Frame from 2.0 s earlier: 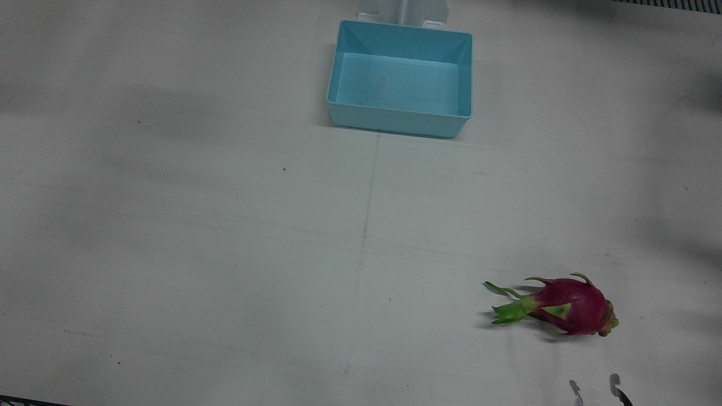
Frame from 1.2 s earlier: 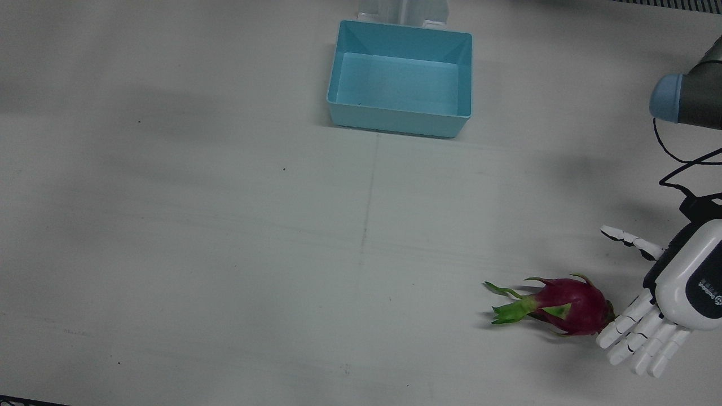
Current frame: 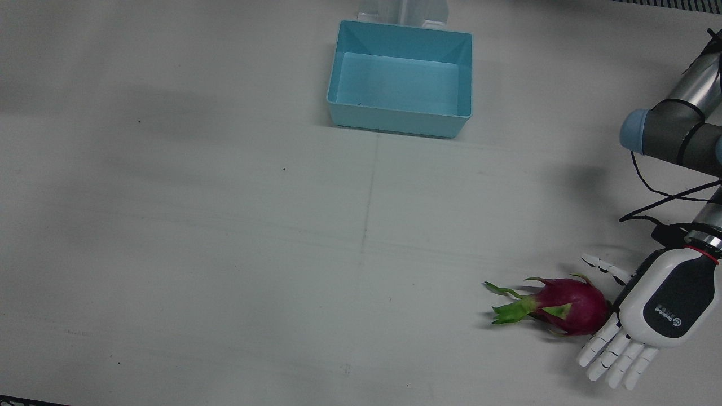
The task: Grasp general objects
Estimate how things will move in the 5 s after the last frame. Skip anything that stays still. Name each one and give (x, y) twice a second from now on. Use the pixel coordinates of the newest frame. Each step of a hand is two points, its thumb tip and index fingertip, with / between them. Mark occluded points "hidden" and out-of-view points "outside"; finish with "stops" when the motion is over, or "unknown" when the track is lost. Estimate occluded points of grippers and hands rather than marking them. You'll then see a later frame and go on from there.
dragon fruit: (563, 306) (563, 298) (563, 290) (556, 300) (550, 291) (546, 286) (543, 288) (539, 288) (536, 286) (537, 278) (552, 265)
white five-fingered robot hand: (584, 257)/(581, 362) (586, 255)/(588, 338) (588, 254)/(595, 315) (580, 264)/(597, 308) (587, 271)/(594, 300) (585, 259)/(580, 315) (572, 238)/(562, 343) (554, 234)/(540, 343) (536, 232)/(519, 336) (538, 231)/(532, 319) (531, 241)/(541, 295)

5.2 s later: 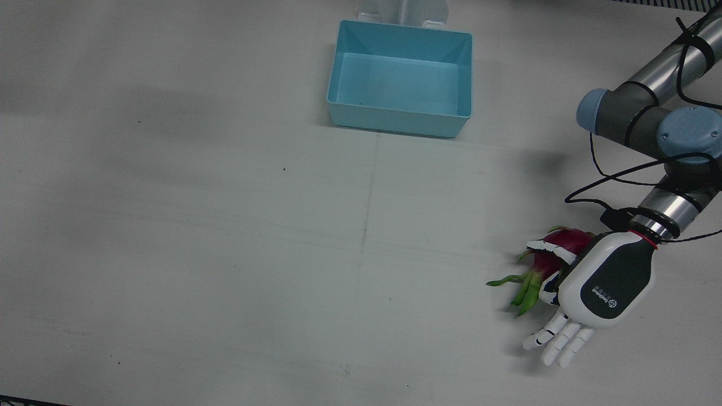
dragon fruit: (557, 261) (559, 262) (560, 264) (561, 265) (561, 265) (561, 265) (564, 265) (567, 266) (570, 266) (574, 262) (579, 258)
white five-fingered robot hand: (529, 245)/(544, 288) (530, 232)/(533, 289) (532, 219)/(522, 290) (535, 209)/(516, 292) (540, 206)/(517, 295) (545, 202)/(518, 298) (560, 205)/(526, 297) (574, 207)/(534, 295) (588, 210)/(542, 294) (583, 210)/(552, 289) (579, 211)/(562, 284)

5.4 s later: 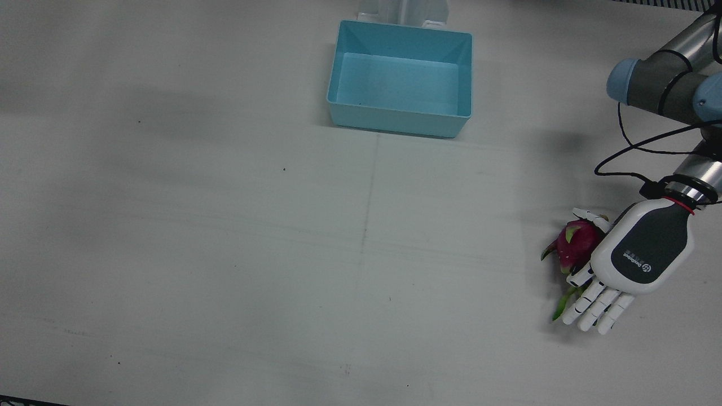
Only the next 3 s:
dragon fruit: (582, 255) (581, 249) (579, 244) (531, 189) (467, 115) (450, 78) (432, 41)
white five-fingered robot hand: (575, 211)/(570, 280) (572, 208)/(567, 274) (569, 204)/(565, 269) (530, 147)/(507, 215) (480, 70)/(430, 140) (465, 41)/(412, 98) (451, 12)/(394, 56)

